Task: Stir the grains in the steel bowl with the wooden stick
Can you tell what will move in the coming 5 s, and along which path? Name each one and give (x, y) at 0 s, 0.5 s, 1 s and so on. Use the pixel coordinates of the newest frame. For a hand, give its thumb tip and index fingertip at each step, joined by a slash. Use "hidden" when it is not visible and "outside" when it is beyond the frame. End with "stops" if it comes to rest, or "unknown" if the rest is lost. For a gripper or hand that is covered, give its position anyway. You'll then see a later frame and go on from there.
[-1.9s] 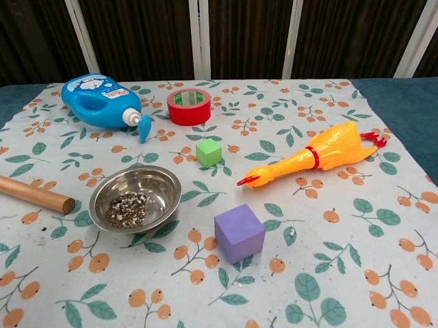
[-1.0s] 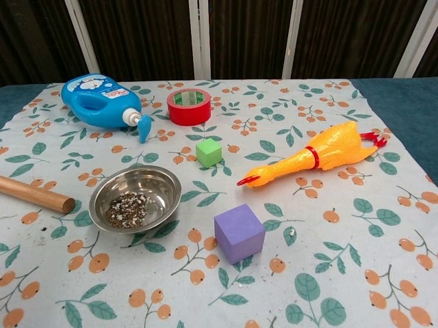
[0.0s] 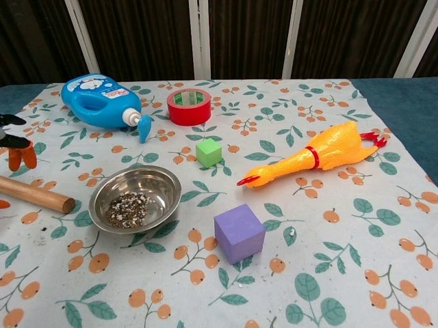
wooden stick: (33, 194) (33, 194) (34, 195) (36, 203) (34, 198) (29, 172) (18, 101) (17, 75) (80, 82) (92, 81) (108, 83)
robot hand with orange fingertips: (8, 204)/(14, 169) (29, 209)/(31, 179) (41, 207)/(38, 185) (45, 213)/(34, 193) (46, 206)/(24, 189) (39, 180)/(12, 166) (31, 109)/(1, 99) (35, 33)/(4, 25) (69, 6)/(45, 3) (90, 36)/(59, 40) (107, 52)/(73, 58)

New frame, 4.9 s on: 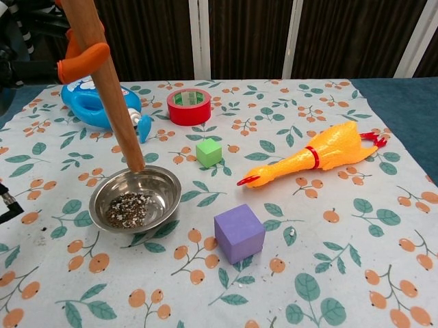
wooden stick: (107, 81) (111, 92) (109, 109) (114, 131) (111, 118) (111, 107) (113, 124) (111, 132) (103, 106) (83, 74) (43, 78)
robot hand with orange fingertips: (106, 49)/(73, 55) (111, 64)/(77, 69) (109, 85)/(77, 90) (113, 107)/(82, 113) (111, 94)/(81, 100) (112, 80)/(81, 87) (113, 100)/(83, 106) (113, 111)/(84, 118) (104, 83)/(76, 90) (73, 25)/(45, 30) outside

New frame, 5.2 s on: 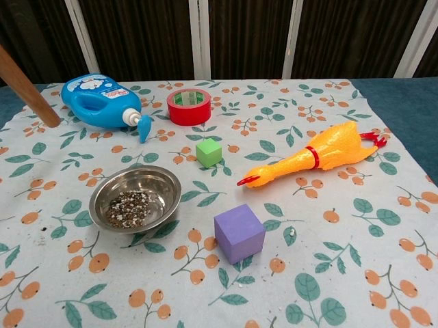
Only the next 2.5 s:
wooden stick: (23, 87) (10, 139) hidden hidden (21, 130) (89, 146)

